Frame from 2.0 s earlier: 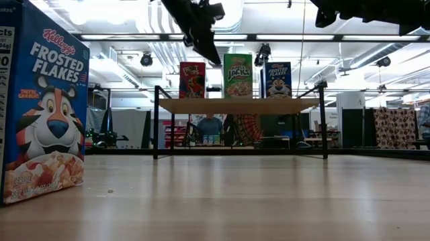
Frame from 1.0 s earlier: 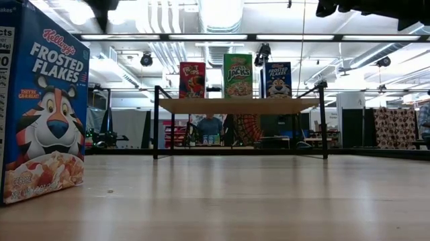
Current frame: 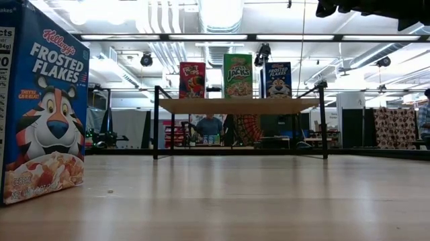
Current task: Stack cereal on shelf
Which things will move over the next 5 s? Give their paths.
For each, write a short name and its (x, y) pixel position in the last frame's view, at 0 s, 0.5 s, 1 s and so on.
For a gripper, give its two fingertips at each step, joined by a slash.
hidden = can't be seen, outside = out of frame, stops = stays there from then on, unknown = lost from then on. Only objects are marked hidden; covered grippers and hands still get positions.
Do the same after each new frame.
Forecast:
robot's left gripper: outside outside outside outside outside outside outside outside (25, 10)/outside (137, 6)/(138, 1) (178, 26)/(178, 25)

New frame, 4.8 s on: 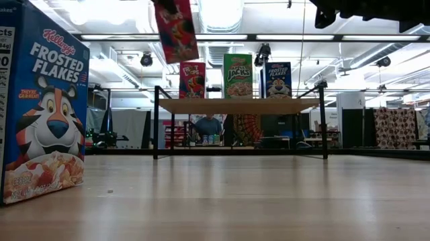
red Froot Loops box: (175, 28) (188, 52) (190, 62) (190, 69) (189, 75) (189, 76) (189, 76) (190, 76) stops
robot's left gripper: (173, 13)/(173, 12) (185, 38)/(185, 37) (189, 54)/(188, 53) (188, 63)/(188, 62) (189, 62)/(190, 61) (184, 37)/(185, 33) (169, 49)/(168, 49) (171, 58)/(171, 58) (176, 58)/(177, 58) (171, 57)/(171, 57) (187, 54)/(187, 54)

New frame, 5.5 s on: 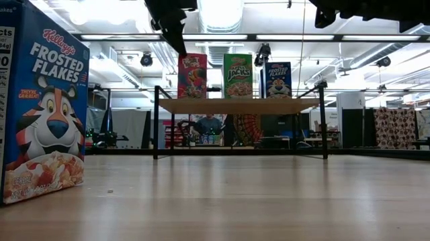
robot's left gripper: (183, 56)/(184, 56) (180, 56)/(181, 57) (178, 47)/(179, 47) (158, 41)/(158, 39) (140, 27)/(139, 24) (114, 27)/(113, 25) (115, 39)/(113, 38) (58, 37)/(54, 33) outside outside outside
robot's right gripper: outside outside outside outside outside outside outside outside outside outside (107, 47)/(107, 47)

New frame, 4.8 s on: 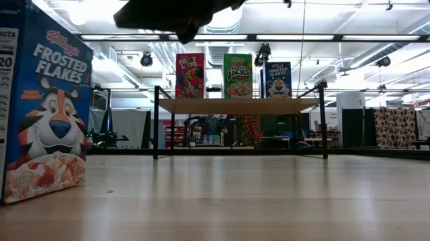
blue Frosted Flakes box: (41, 105) (48, 107) stops
robot's right gripper: (117, 19)/(117, 19) (107, 70)/(107, 70) (109, 47)/(109, 47) (139, 22)/(139, 22) outside outside (64, 12)/(79, 42) (51, 33)/(63, 58) (58, 23)/(67, 46) (60, 16)/(69, 41) (61, 30)/(67, 44)

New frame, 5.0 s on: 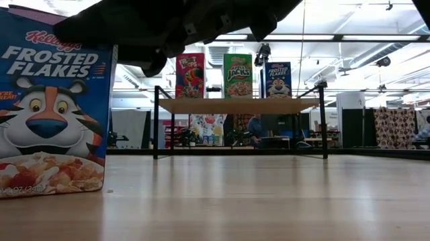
blue Frosted Flakes box: (49, 108) (149, 44) (239, 22) (272, 9) (278, 35) (279, 51) (281, 62) (282, 73) (284, 74) (285, 70) (289, 71)
robot's right gripper: (61, 30)/(67, 44) outside outside outside (275, 8)/(273, 13) (281, 44)/(280, 46) (282, 52)/(281, 55) (281, 54)/(280, 57) (281, 55)/(281, 58) (281, 48)/(281, 52) (281, 40)/(282, 45)

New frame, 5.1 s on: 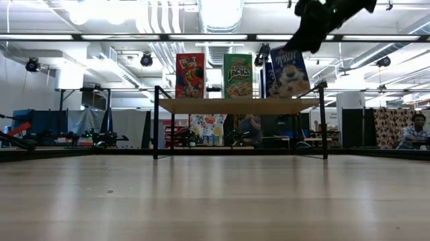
blue Frosted Flakes box: (290, 72) (286, 73) (283, 74) stops
robot's right gripper: (283, 48)/(283, 52) (278, 57)/(278, 61) (276, 58)/(276, 61) (276, 62)/(276, 65) (276, 62)/(276, 65) (276, 64)/(278, 68) (278, 54)/(280, 59) (279, 16)/(280, 25) (287, 37)/(287, 39) (292, 58)/(292, 58) (293, 57)/(294, 57)

